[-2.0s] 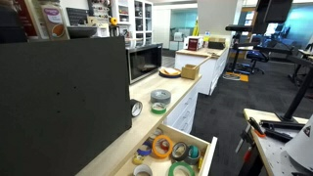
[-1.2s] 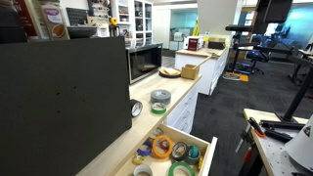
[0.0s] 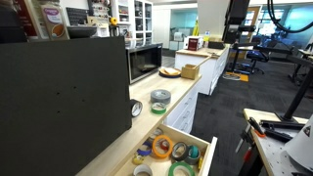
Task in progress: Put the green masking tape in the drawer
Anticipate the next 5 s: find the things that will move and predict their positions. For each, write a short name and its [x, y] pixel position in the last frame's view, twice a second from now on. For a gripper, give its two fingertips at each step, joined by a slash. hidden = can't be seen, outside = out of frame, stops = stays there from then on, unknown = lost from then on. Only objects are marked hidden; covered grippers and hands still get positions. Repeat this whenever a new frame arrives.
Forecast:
gripper: [224, 41]/[227, 43] [215, 56]/[216, 61] [215, 59]/[216, 64] [217, 69]/[219, 75] [214, 86]/[218, 92] [201, 94]/[204, 102] [192, 104]/[196, 114] [192, 106]/[196, 115] [189, 107]/[193, 116] [179, 110]/[184, 120] [171, 109]/[176, 118]

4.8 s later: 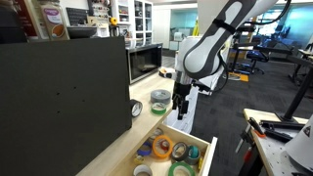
gripper: [174, 109]/[179, 119] [168, 110]/[174, 119] [162, 109]/[169, 118] [158, 105]/[164, 113] [157, 98]/[163, 106] [160, 96]/[165, 104] [162, 99]/[167, 107] [164, 104]/[169, 111] [167, 107]/[172, 114] [164, 109]/[170, 116] [160, 111]/[166, 118]

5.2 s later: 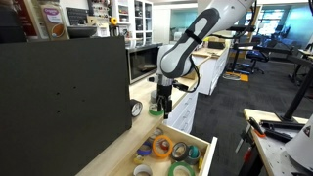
green masking tape roll: [156, 110] [156, 110] [156, 110] [156, 110] [157, 110] [157, 109] [158, 108] [156, 108] [161, 104] [169, 102] [188, 112]
gripper: [160, 111]/[166, 118] [157, 108]/[163, 115] [157, 104]/[162, 110] [159, 106]/[164, 112] [160, 108]/[164, 114] [161, 111]/[163, 114] [161, 112]/[161, 112] [157, 113]/[158, 114] [156, 109]/[156, 110] [173, 106]/[173, 107] [197, 116]/[198, 117]

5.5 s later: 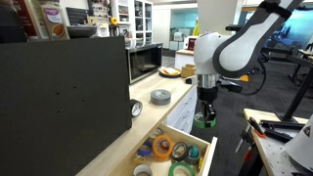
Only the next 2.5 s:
green masking tape roll: [204, 121] [201, 131] [197, 142] [194, 150] [193, 154] [192, 156]
gripper: [207, 125]/[207, 126] [205, 134]/[206, 136] [200, 147]/[200, 148] [195, 153]/[196, 155] [189, 149]/[193, 157] [176, 141]/[182, 154]

